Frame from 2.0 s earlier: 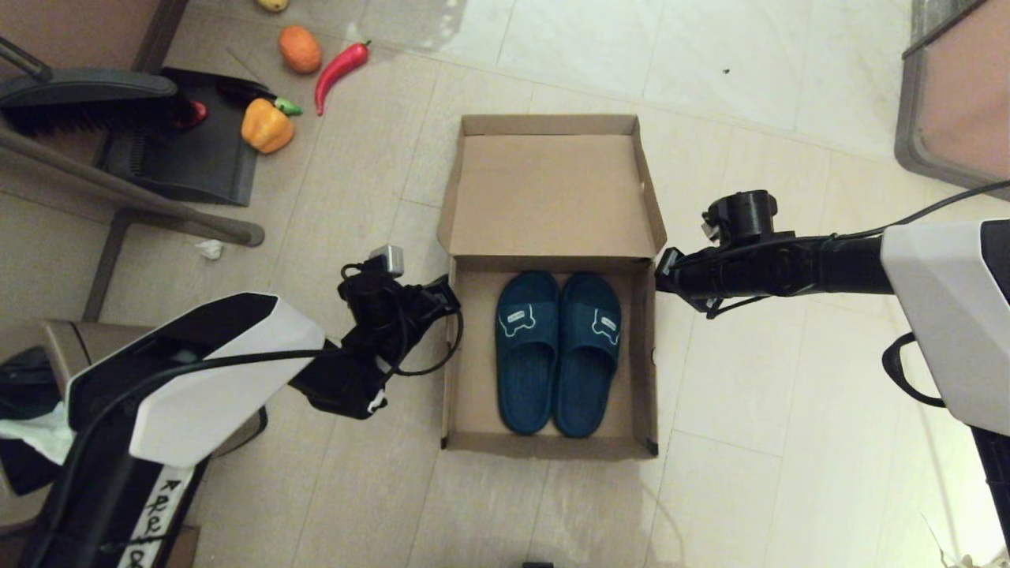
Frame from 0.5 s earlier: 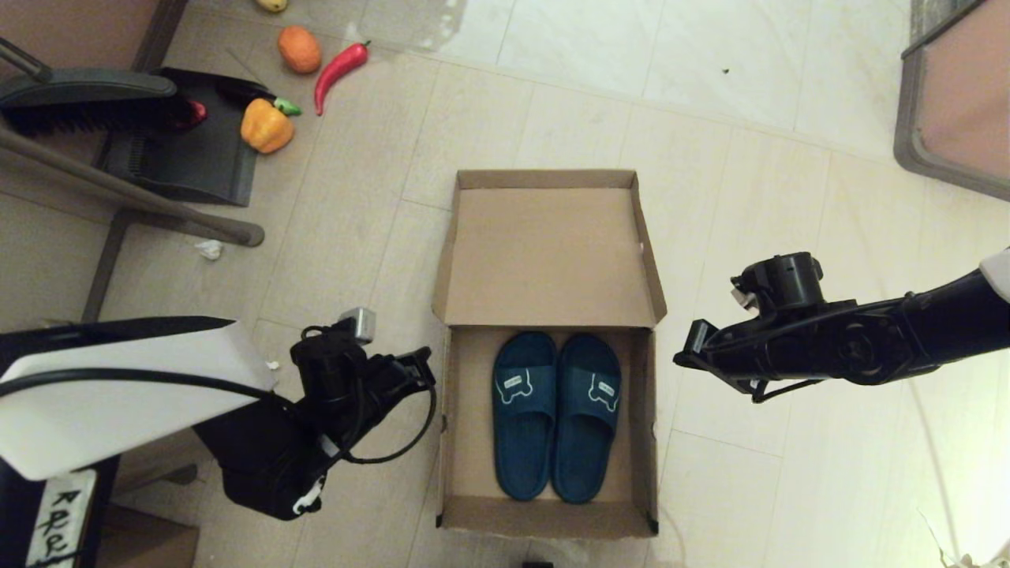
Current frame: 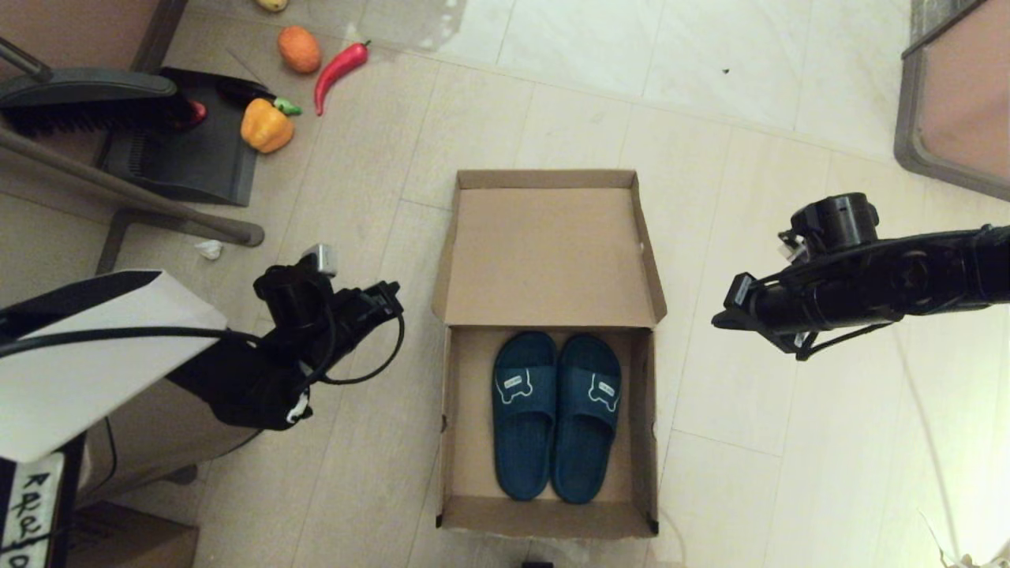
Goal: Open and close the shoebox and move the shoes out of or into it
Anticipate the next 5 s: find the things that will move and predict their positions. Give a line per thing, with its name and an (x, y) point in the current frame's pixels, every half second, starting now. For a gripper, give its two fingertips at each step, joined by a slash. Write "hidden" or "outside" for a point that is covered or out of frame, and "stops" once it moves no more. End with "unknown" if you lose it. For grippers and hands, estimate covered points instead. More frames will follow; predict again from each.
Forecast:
brown cardboard shoebox: (549, 357) (549, 357) (549, 357) (549, 357) (549, 357) (549, 357) (554, 355) (558, 354) (561, 353) (559, 345) (575, 324)
robot's left gripper: (397, 292)/(398, 292) (407, 238)/(408, 236) (433, 246)/(433, 244) (430, 244)/(431, 243) (437, 242)/(438, 240) (443, 246)/(444, 245) (459, 252)/(460, 251) (471, 257)/(472, 256) (475, 254)/(476, 253) (479, 245)/(479, 244) (483, 233)/(484, 232)
robot's right gripper: (714, 316)/(715, 317) (706, 263)/(707, 265) (713, 256)/(713, 258) (714, 267)/(715, 269) (711, 237)/(712, 238) (672, 238)/(673, 240) (656, 253)/(656, 254) (646, 253)/(647, 255) (640, 249)/(640, 250) (633, 244)/(633, 245) (649, 235)/(649, 237)

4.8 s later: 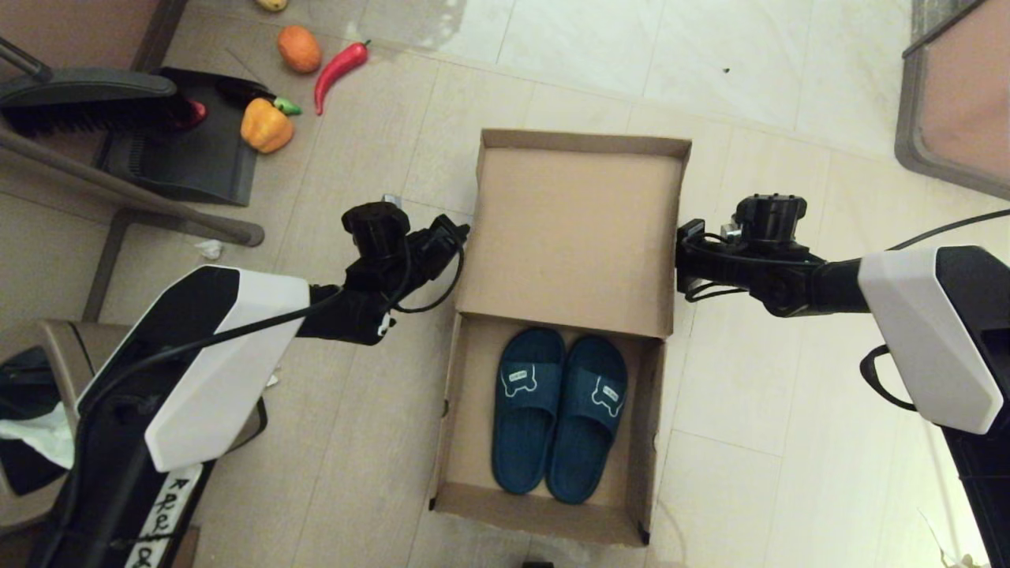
brown cardboard shoebox: (563, 336) (593, 306) (599, 290) (604, 274) (609, 276) (613, 279) (616, 289) (613, 340) (609, 390) (598, 407) (584, 411)
blue slipper: (527, 409) (557, 401) (559, 398) (560, 395) (557, 393) (554, 392) (551, 391) (551, 393) (551, 394) hidden hidden
blue slipper: (587, 418) (620, 406) (622, 401) (622, 396) (618, 397) (614, 397) (611, 398) (610, 398) (609, 399) hidden hidden
robot's left gripper: (482, 238)/(483, 236) (485, 227)/(486, 226) (484, 216)/(485, 214) (488, 196)/(489, 195) (493, 170)/(494, 168) (487, 150)/(488, 148) (469, 119)/(470, 117) (443, 101)/(444, 99) (546, 148)/(547, 146) (545, 273)/(546, 271) (385, 380)/(387, 379)
robot's right gripper: (641, 242)/(641, 243) (668, 206)/(667, 208) (697, 193)/(696, 195) (702, 183)/(701, 186) (710, 188)/(709, 190) (733, 178)/(732, 181) (756, 155)/(755, 158) (789, 193)/(788, 196) (847, 282)/(845, 286) outside outside

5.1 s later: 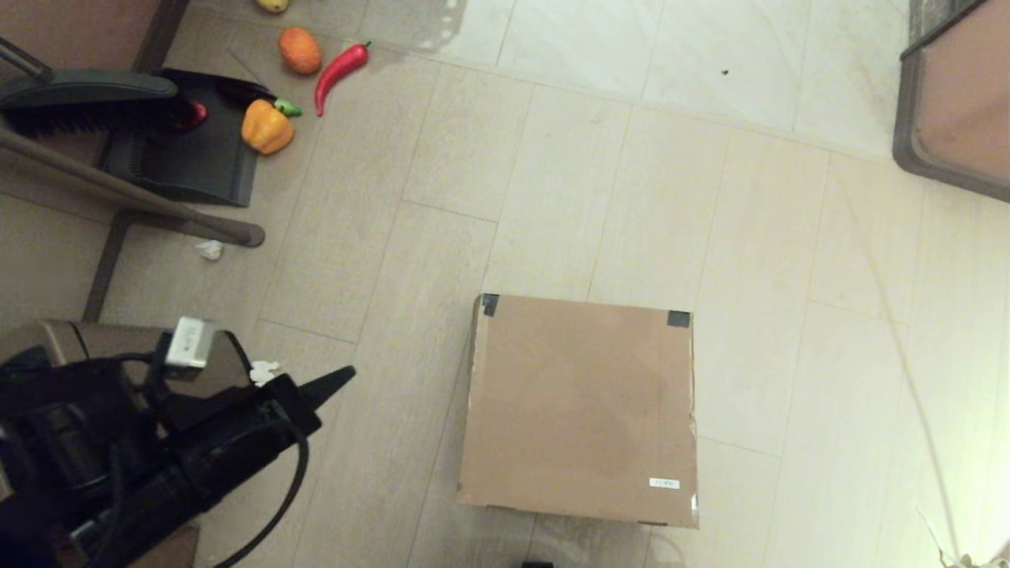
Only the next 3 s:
robot's left gripper: (346, 380)/(347, 380) (219, 411)/(221, 411) (177, 485)/(180, 485) outside outside outside outside
robot's right gripper: outside (972, 510)/(969, 511) outside outside outside outside outside

